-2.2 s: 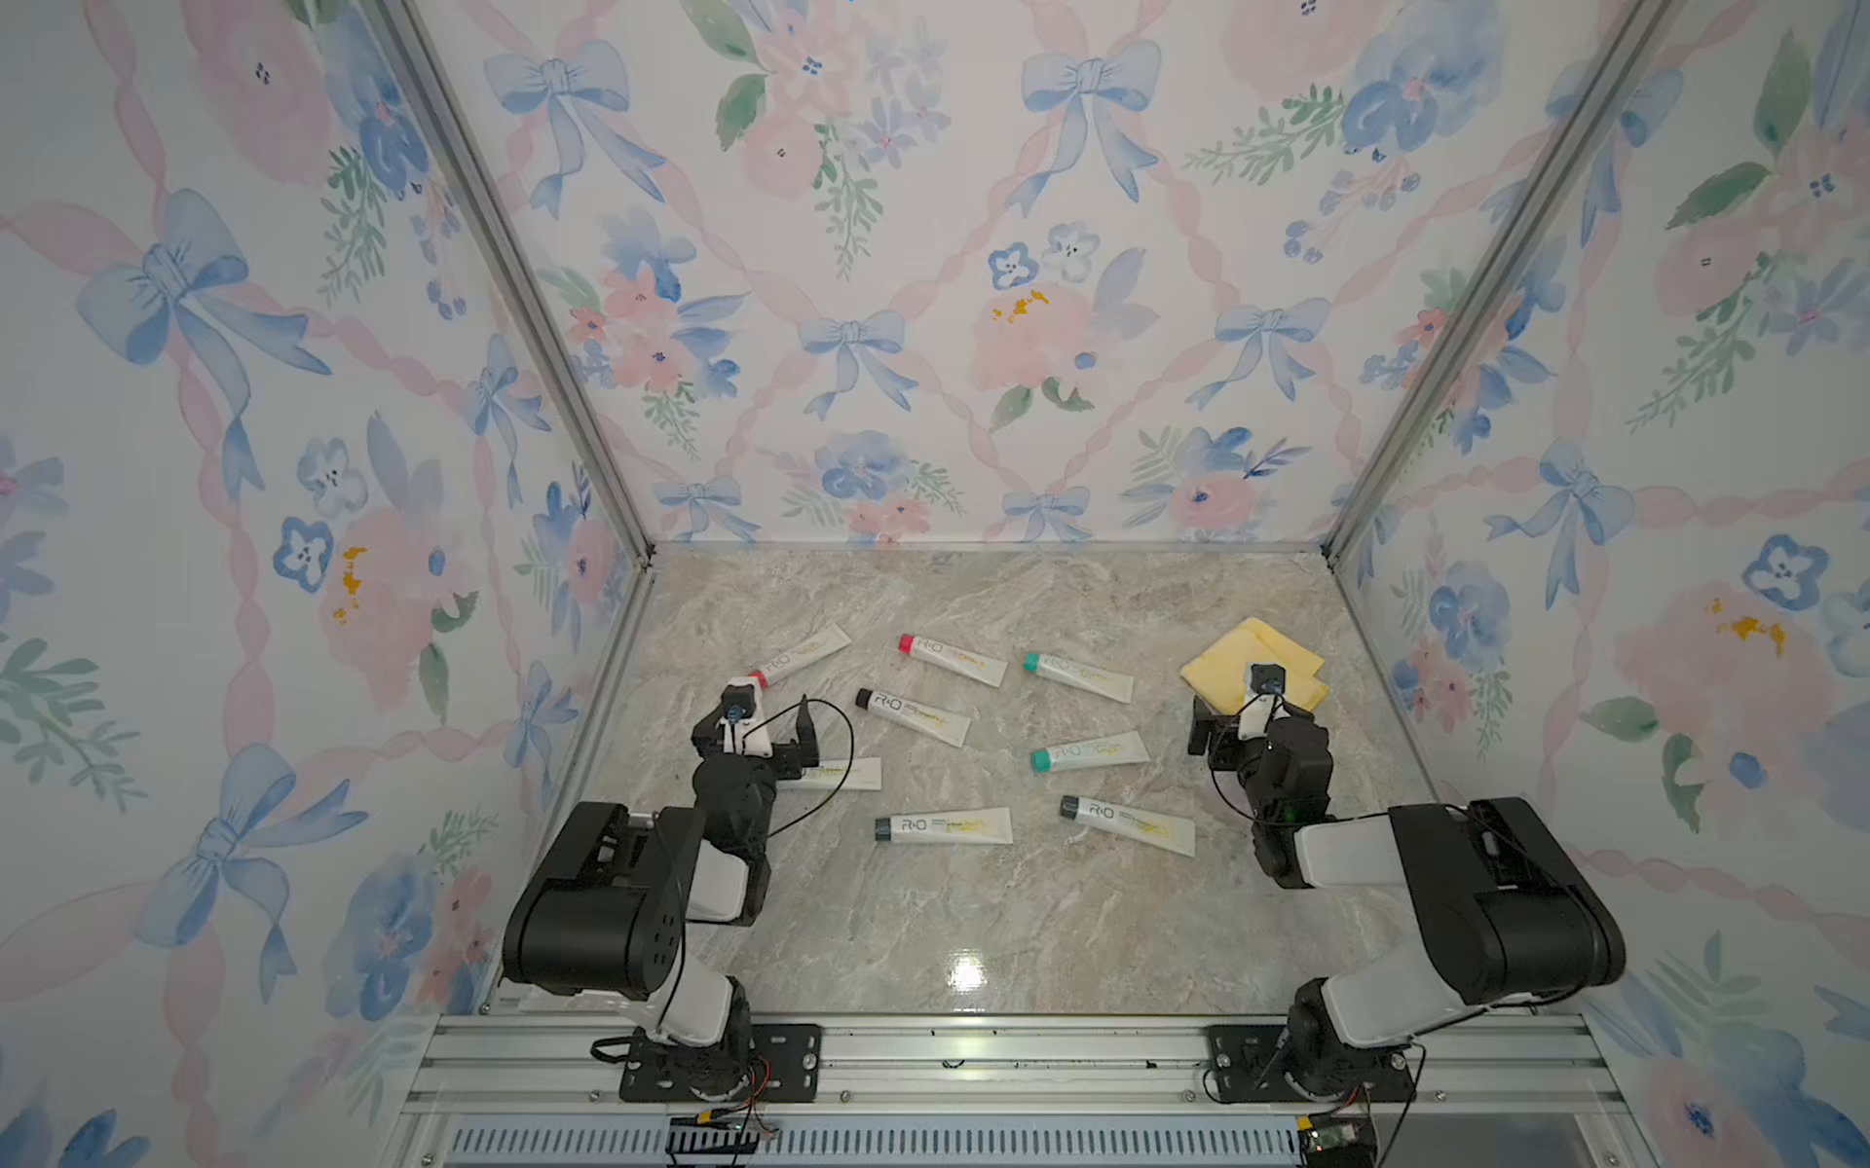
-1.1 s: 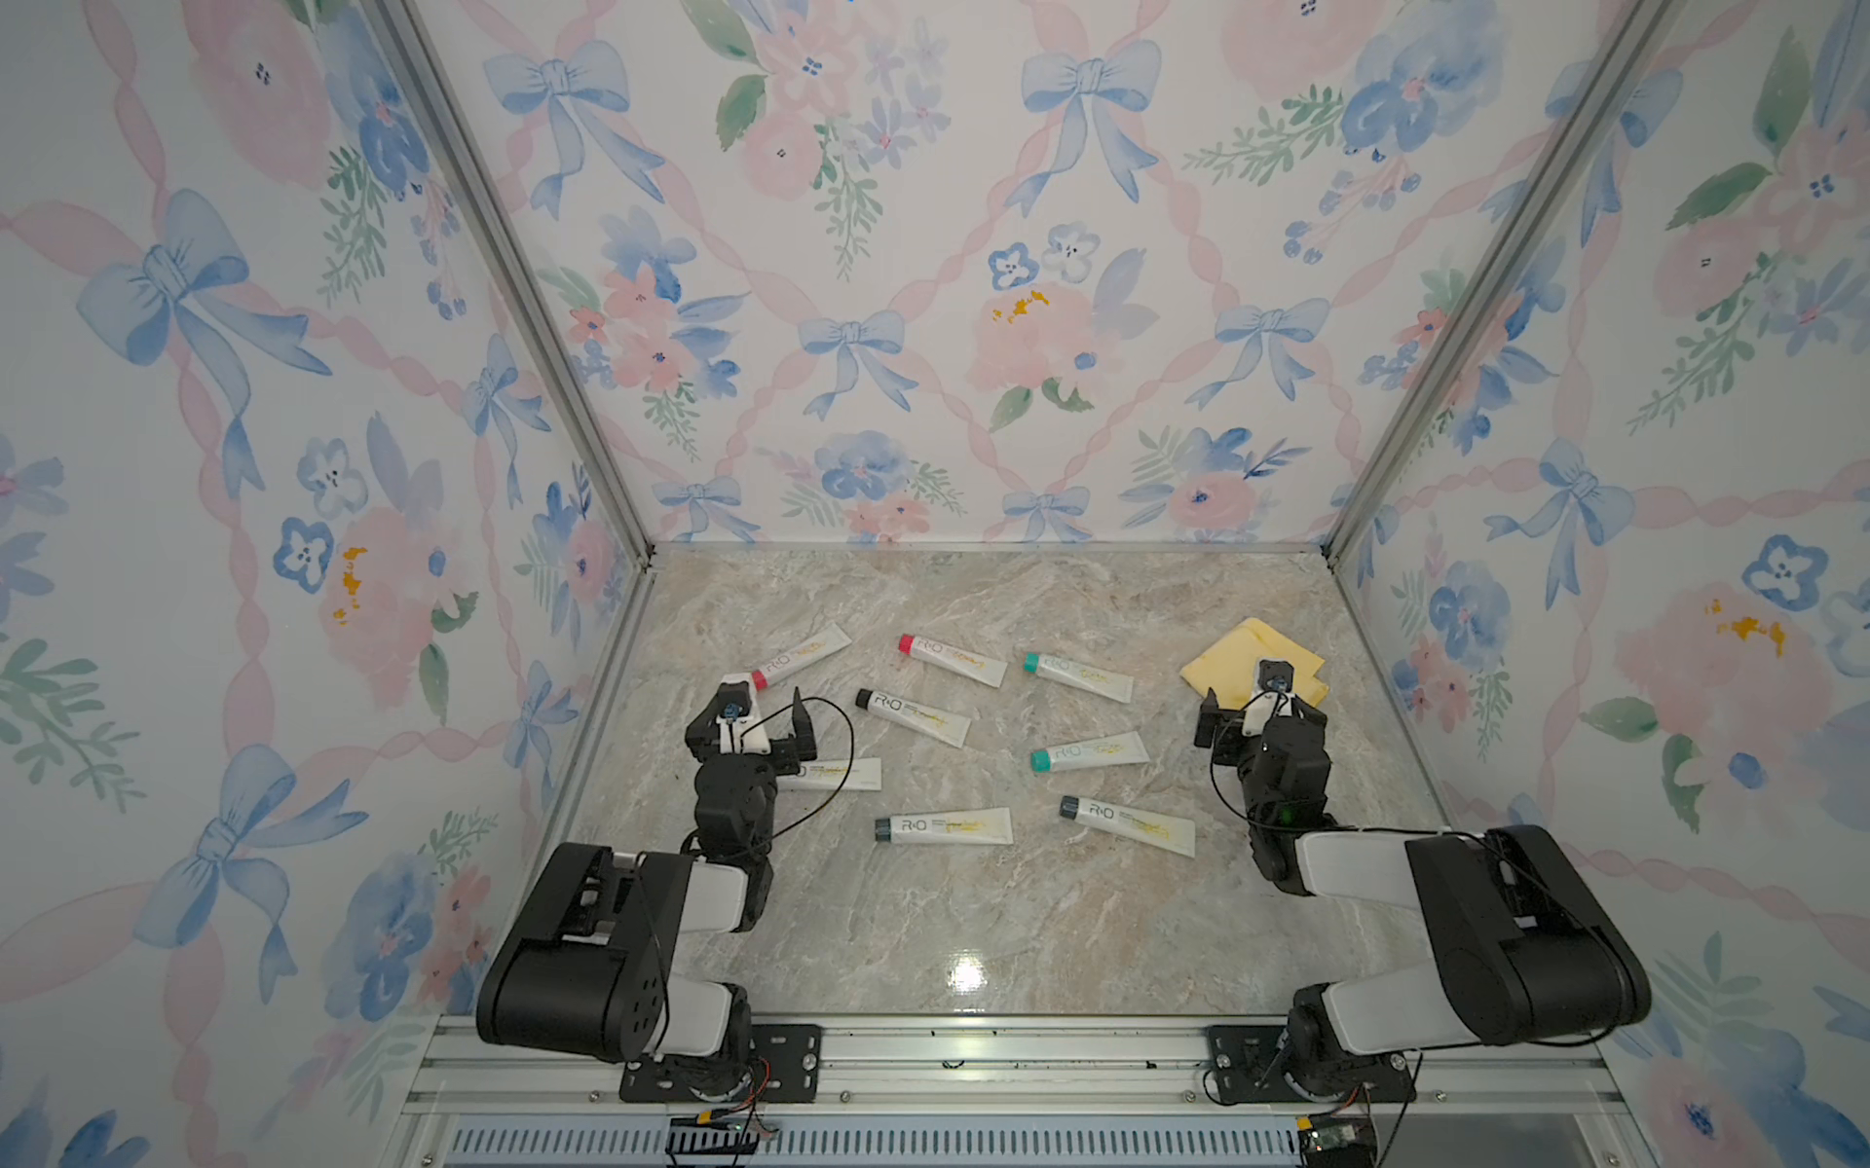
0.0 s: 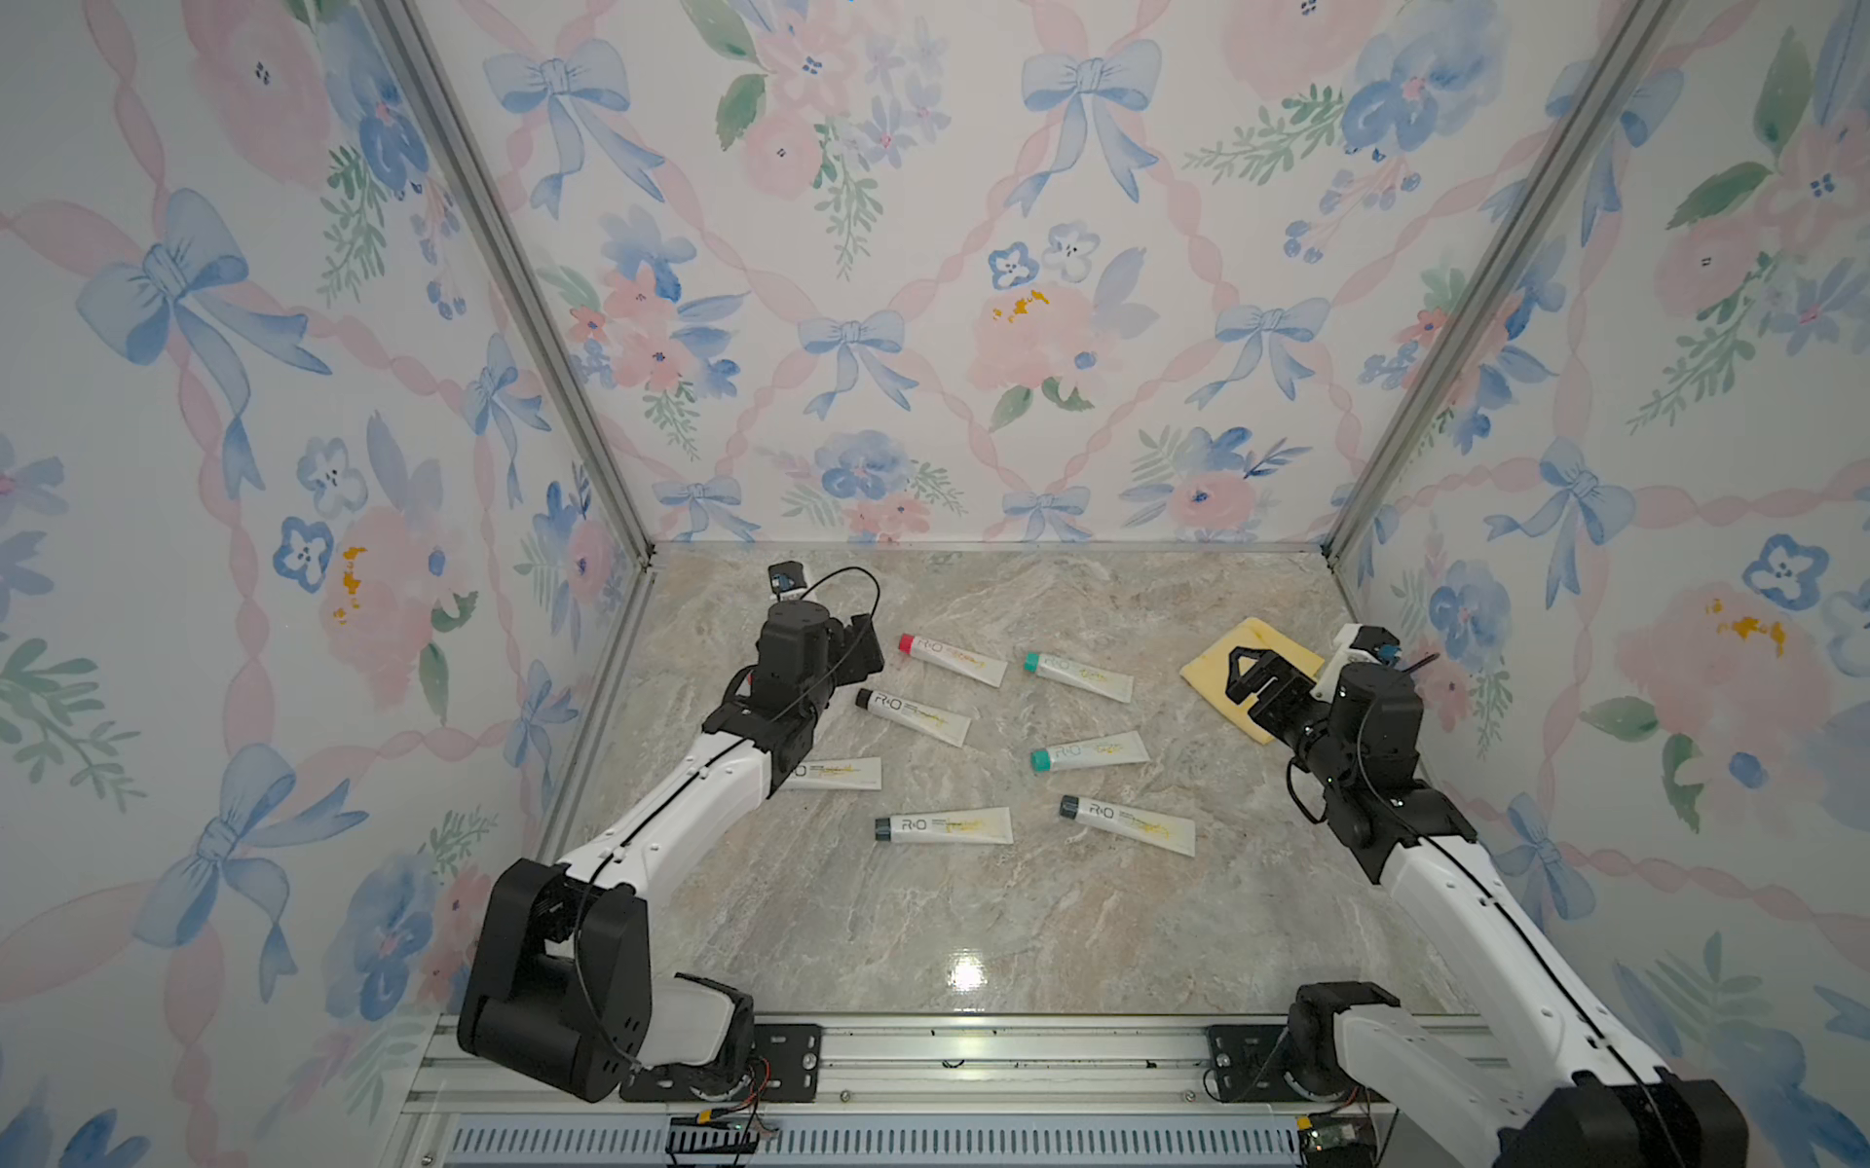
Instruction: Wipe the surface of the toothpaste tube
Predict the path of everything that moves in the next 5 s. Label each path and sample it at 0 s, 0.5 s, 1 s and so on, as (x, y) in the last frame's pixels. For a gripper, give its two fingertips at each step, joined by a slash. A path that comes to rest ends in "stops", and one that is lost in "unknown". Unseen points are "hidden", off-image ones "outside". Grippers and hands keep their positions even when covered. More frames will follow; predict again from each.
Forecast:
robot's left gripper: (809, 634)/(872, 621) (985, 725)/(1043, 753) (1065, 766)/(1114, 808) (1071, 793)/(1112, 835) (1073, 831)/(1098, 860) (1085, 828)/(1098, 846) (1070, 831)/(1081, 846) stops
robot's right gripper: (1235, 652)/(1289, 692) (1181, 700)/(1247, 730) (1184, 714)/(1251, 743) (1183, 717)/(1251, 745) (1183, 716)/(1251, 744) (1184, 716)/(1252, 744) (1180, 722)/(1248, 750) (1173, 725)/(1241, 751) (1168, 717)/(1236, 743) (1177, 657)/(1229, 681) (1179, 657)/(1224, 673)

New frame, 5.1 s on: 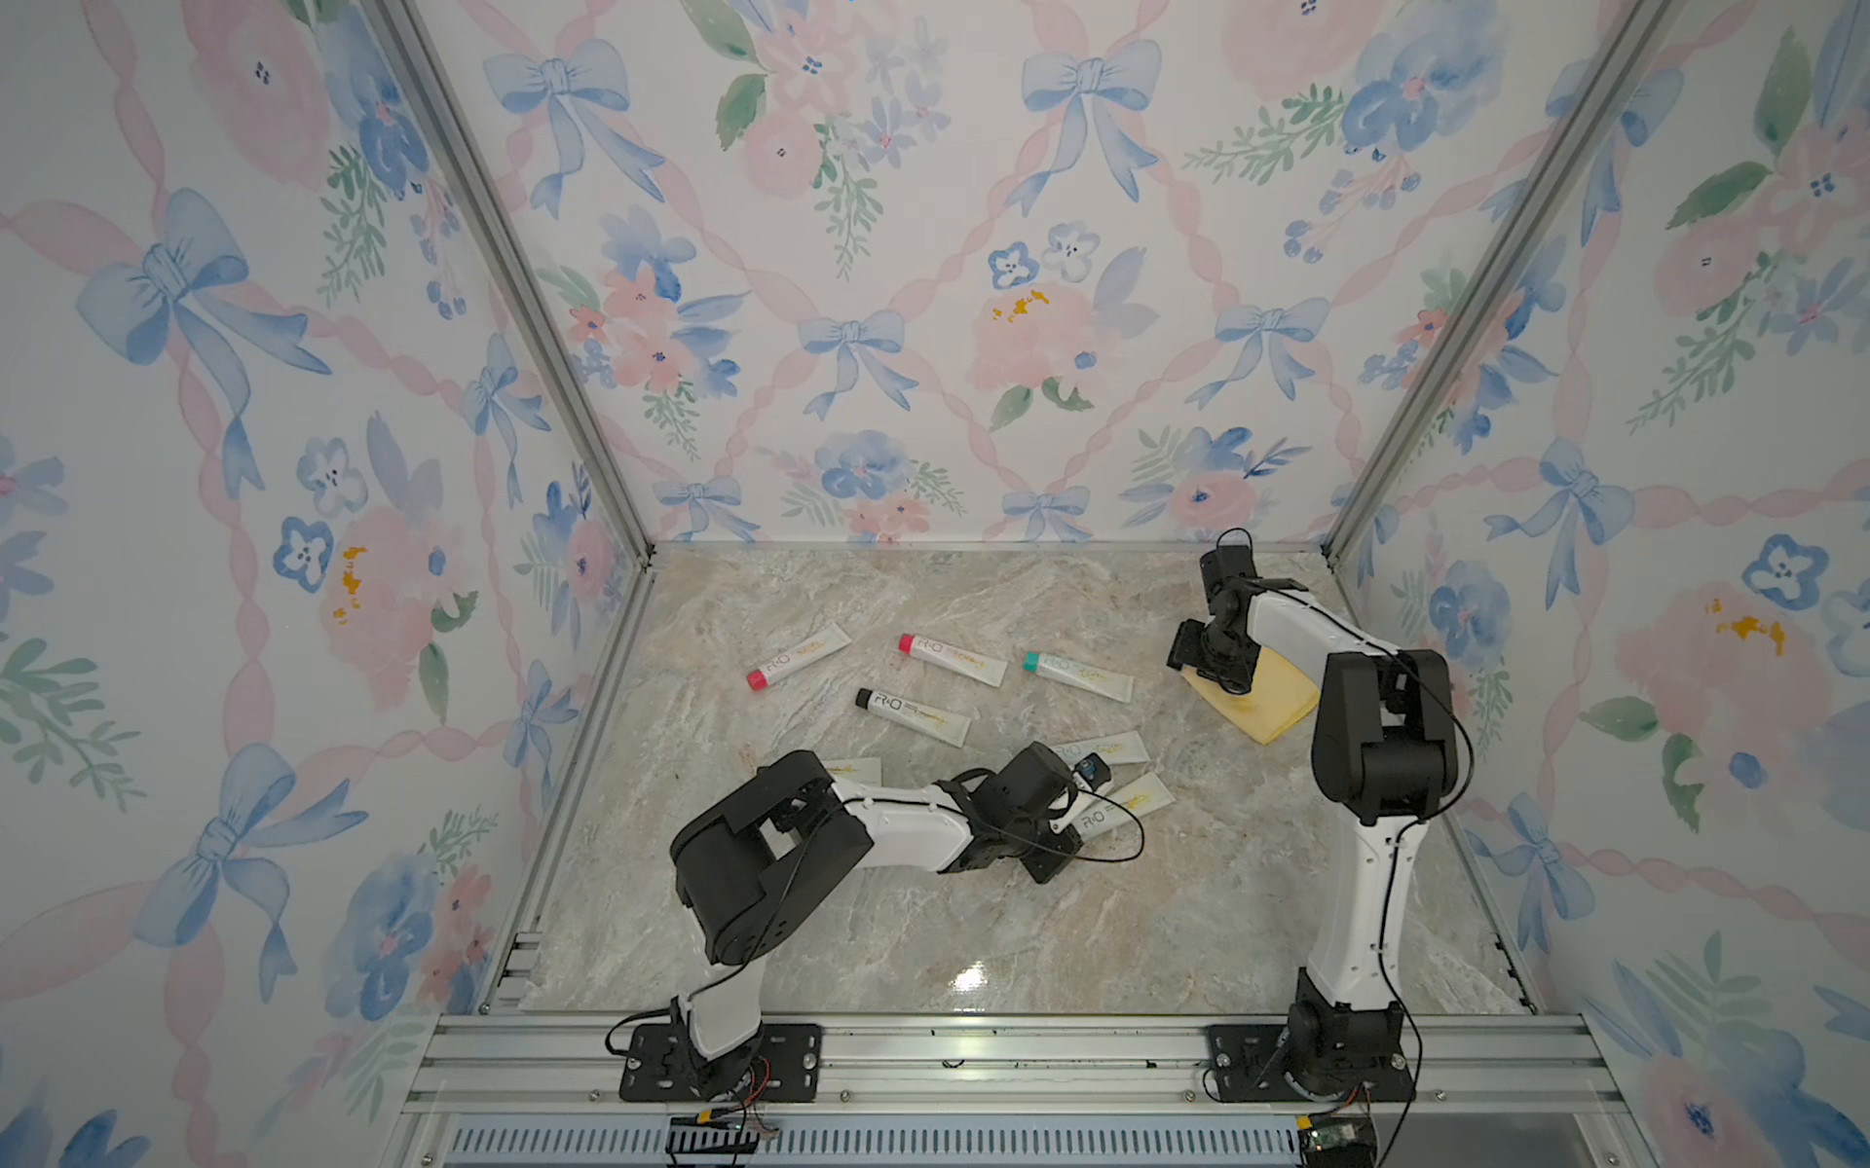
yellow cloth: (1253, 683) (1253, 707) (1221, 746) (1182, 774) stops
robot's right gripper: (1180, 664)/(1223, 679) (1200, 682)/(1213, 687) (1182, 738)/(1188, 741) (1134, 788)/(1140, 791) (1142, 796)/(1146, 797) (1146, 798)/(1151, 800) (1137, 807)/(1141, 809) (1152, 806)/(1157, 808) (1121, 805)/(1125, 806) (1138, 800)/(1143, 801) (1141, 805)/(1145, 806)

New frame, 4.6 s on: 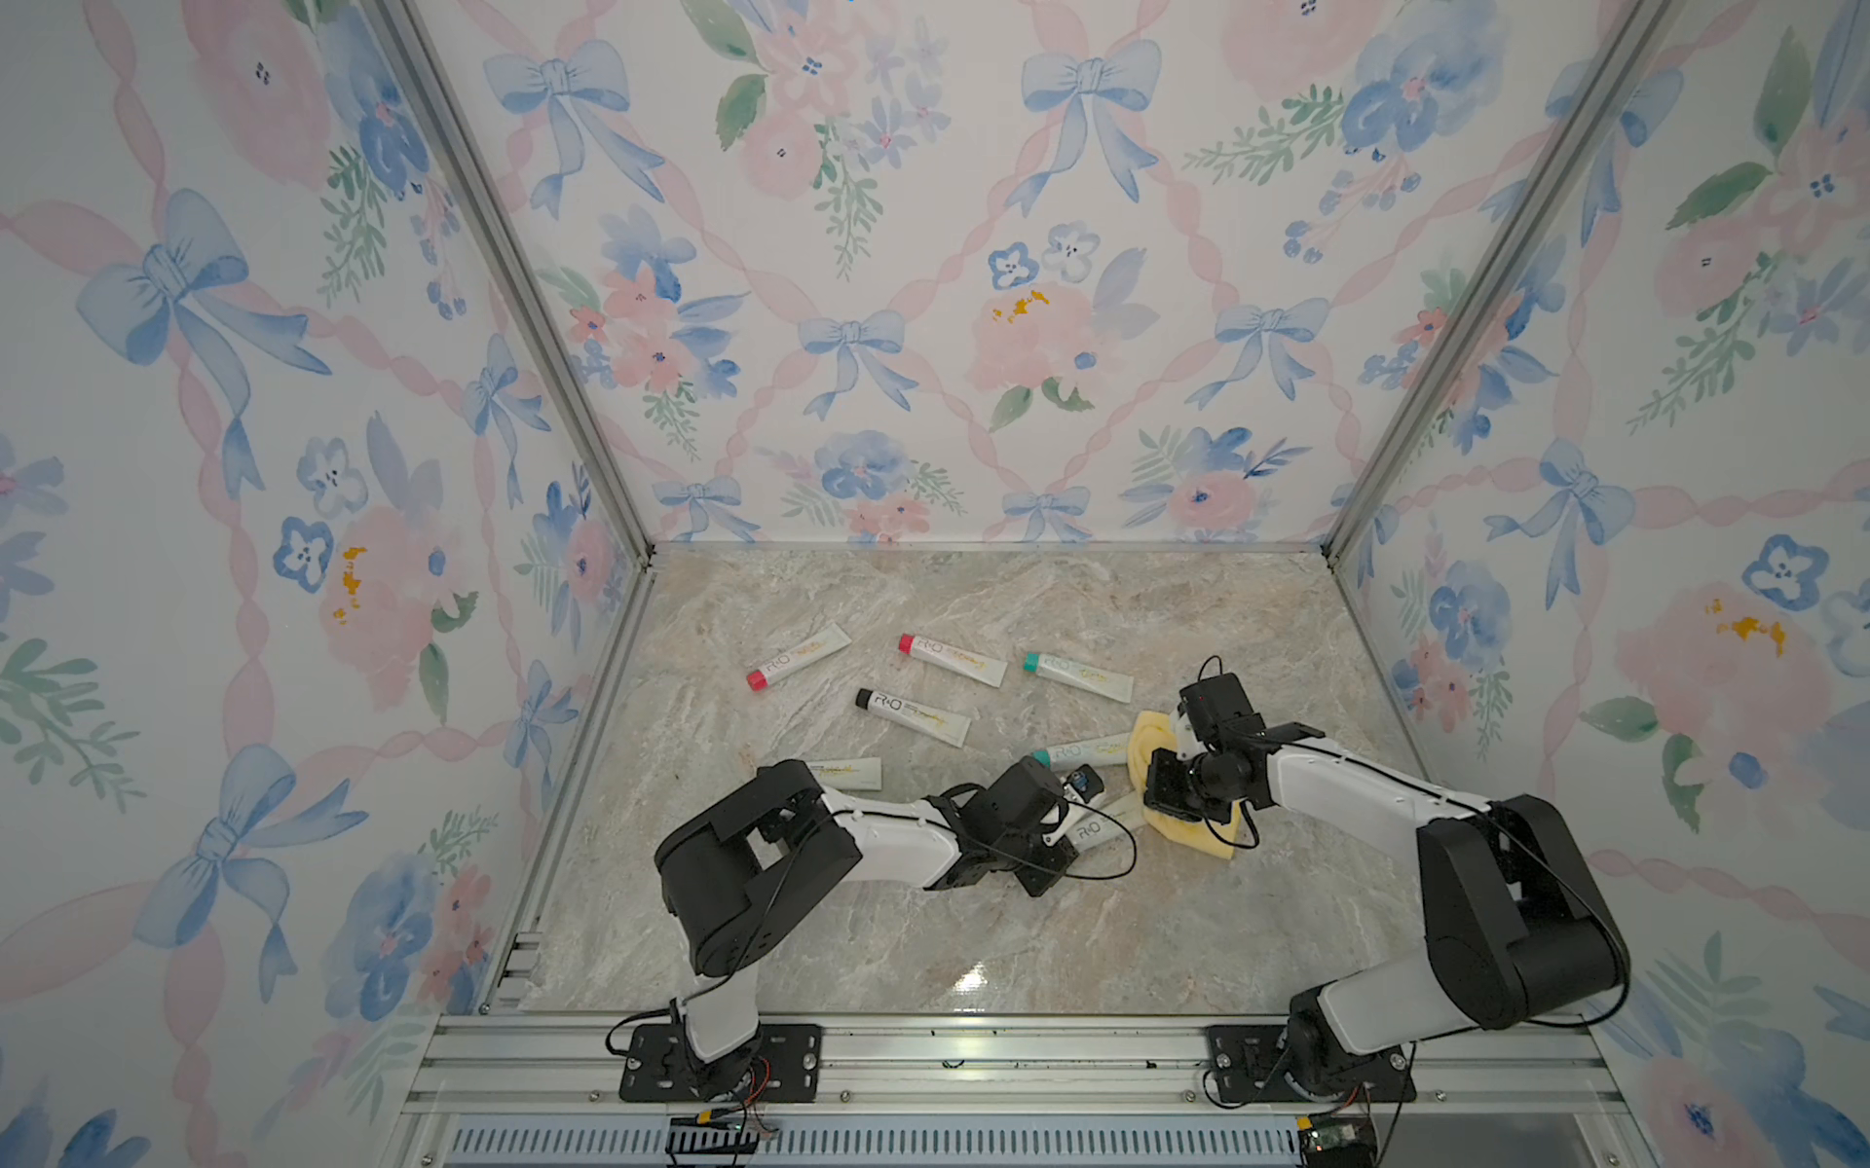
robot's right gripper: (1149, 799)/(1154, 800) (1131, 807)/(1136, 807) (1113, 808)/(1118, 809) (1138, 809)/(1143, 810) (1111, 818)/(1115, 820) (1144, 803)/(1148, 804) (1120, 805)/(1125, 807) (1110, 799)/(1114, 800) (1141, 789)/(1146, 791) (1119, 795)/(1124, 797) (1120, 793)/(1124, 794)

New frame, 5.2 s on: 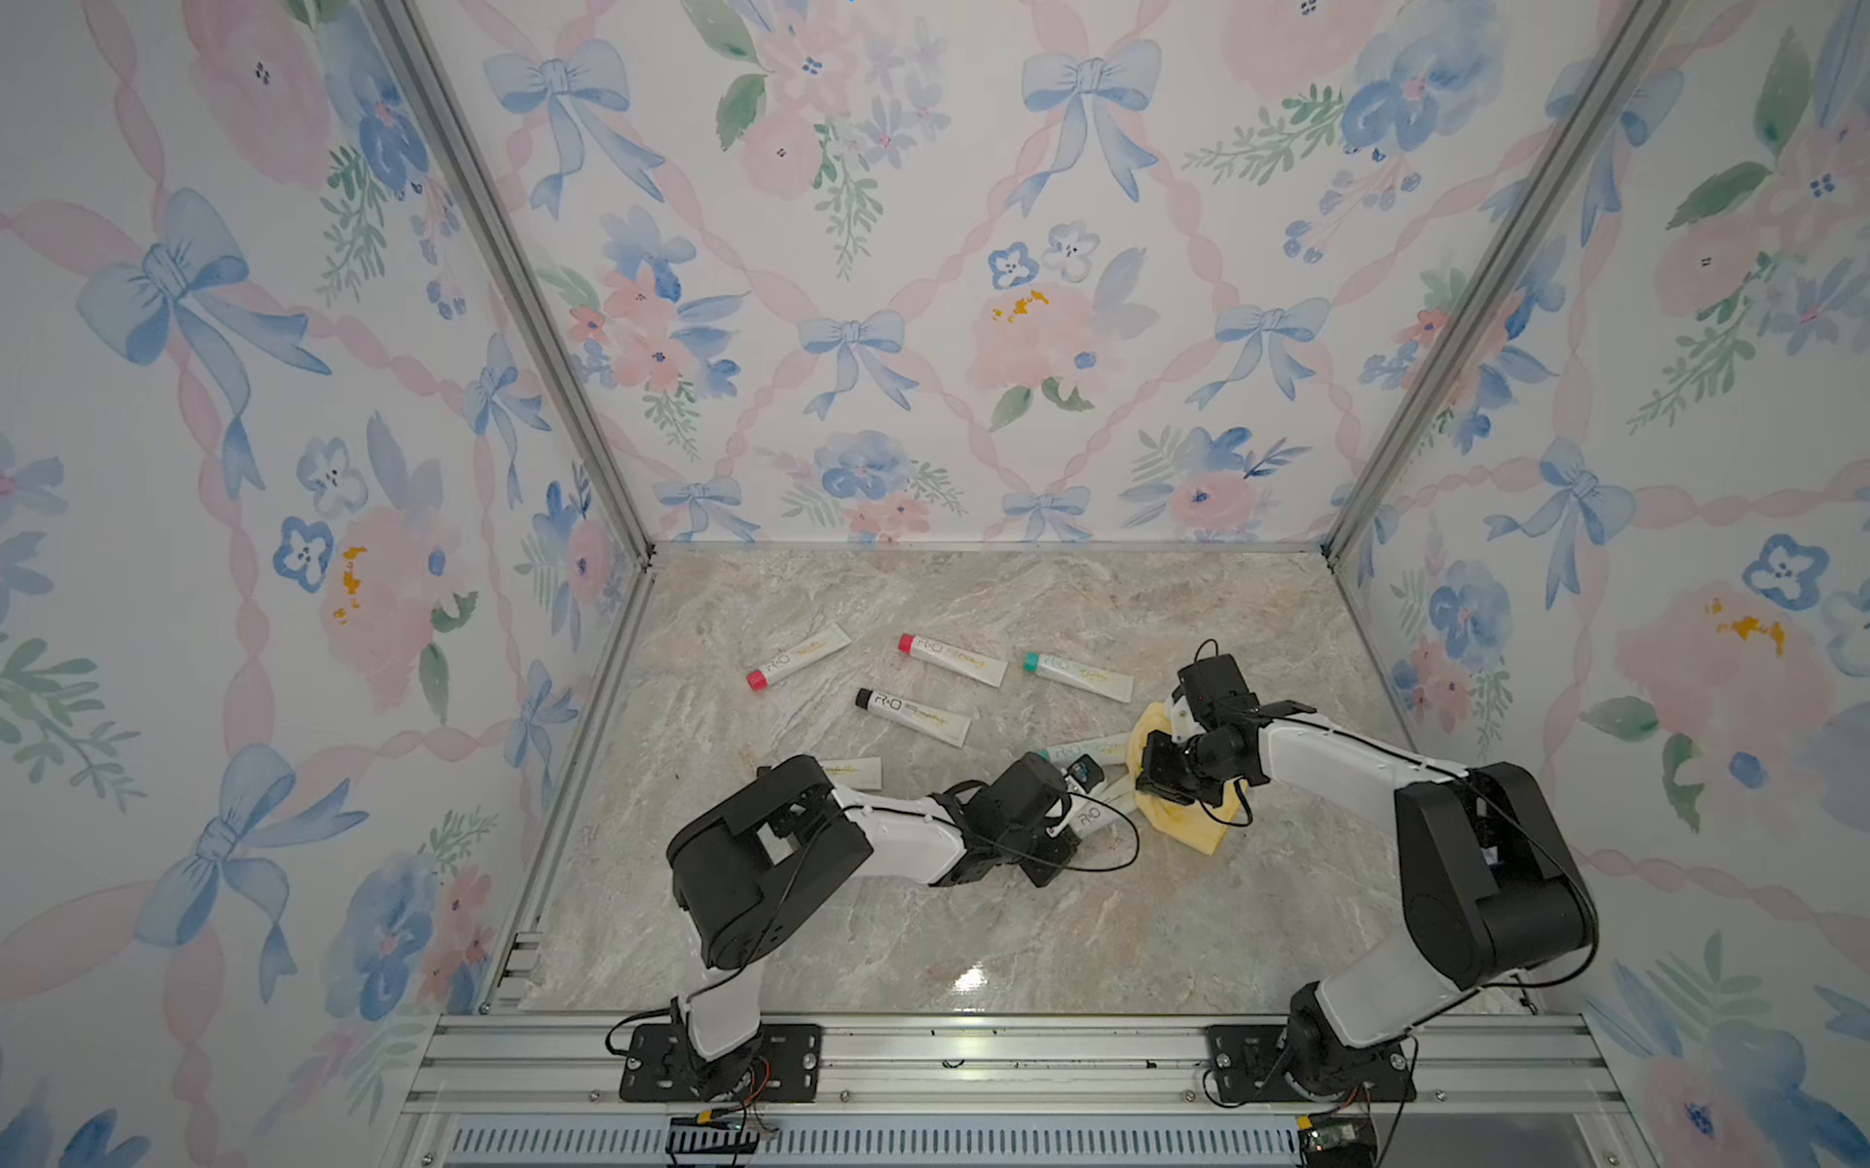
yellow cloth: (1180, 780) (1178, 780) (1172, 781) (1180, 782) (1176, 790) (1202, 801) (1227, 812) (1248, 826) stops
white toothpaste tube with dark cap: (1102, 815) (1102, 815) (1104, 816) (1107, 818) (1109, 817) (1113, 814) (1116, 812) (1154, 771) (1184, 760) (1179, 762) (1150, 761)
robot's left gripper: (1064, 832)/(1076, 846) (1065, 832)/(1077, 846) (1066, 833)/(1077, 847) (1069, 837)/(1080, 851) (1069, 837)/(1080, 851) (1069, 837)/(1080, 851) (1080, 830)/(1091, 844) (1129, 783)/(1141, 795) (1171, 761)/(1183, 773) (1149, 760)/(1178, 790) (1068, 745)/(1105, 777)
robot's right gripper: (1141, 784)/(1146, 786) (1135, 788)/(1140, 789) (1121, 791)/(1126, 792) (1144, 788)/(1148, 790) (1110, 802)/(1115, 804) (1131, 798)/(1136, 800) (1187, 818)/(1193, 820) (1215, 823)/(1221, 826) (1202, 841)/(1209, 844) (1198, 839)/(1204, 843) (1191, 822)/(1198, 825)

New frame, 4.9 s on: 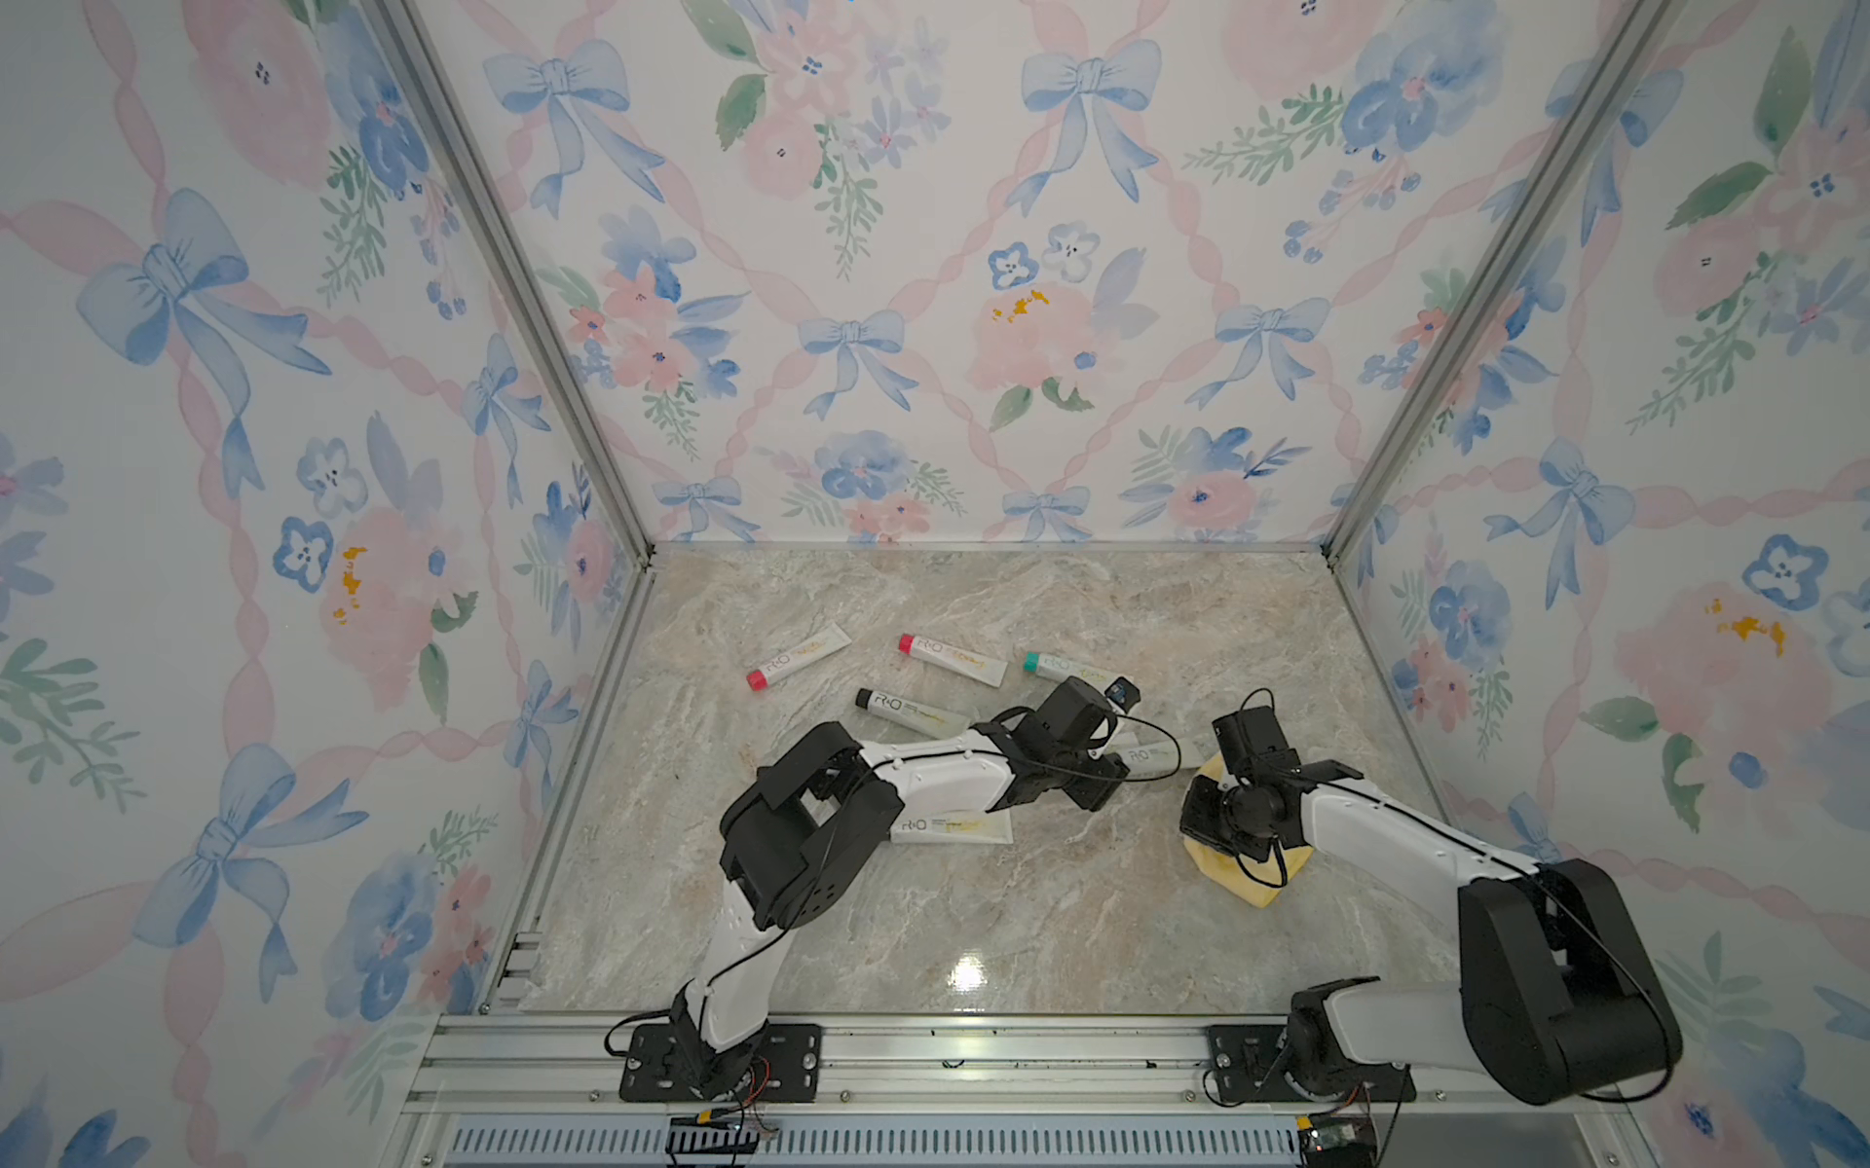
yellow cloth: (1245, 832) (1245, 821) (1245, 825) (1249, 829) (1255, 825) (1263, 805) (1249, 791) (1233, 785) (1218, 788) (1198, 799) (1174, 812)
white toothpaste tube with dark cap: (1151, 762) (1145, 756) (1182, 756) (1201, 759) (1227, 757) (1242, 740) (1245, 736) (1245, 736) hidden hidden hidden
white toothpaste tube with teal cap: hidden (1090, 753) hidden hidden hidden (1090, 753) (1088, 753) (1093, 775) (1106, 819) (1112, 842) (1111, 844)
robot's left gripper: (1089, 745)/(1124, 777) (1079, 746)/(1097, 762) (1154, 754)/(1171, 770) (1168, 752)/(1202, 785) (1135, 730)/(1172, 763) (1042, 721)/(1087, 754) (1035, 744)/(1073, 774) (1052, 772)/(1065, 783) (1072, 853)/(1083, 868) stops
robot's right gripper: (1192, 826)/(1198, 830) (1191, 813)/(1198, 816) (1194, 811)/(1200, 815) (1200, 817)/(1207, 820) (1199, 810)/(1205, 814) (1208, 773)/(1214, 777) (1195, 763)/(1201, 767) (1184, 771)/(1190, 774) (1178, 775)/(1184, 778) (1135, 809)/(1141, 811) (1125, 828)/(1131, 829)

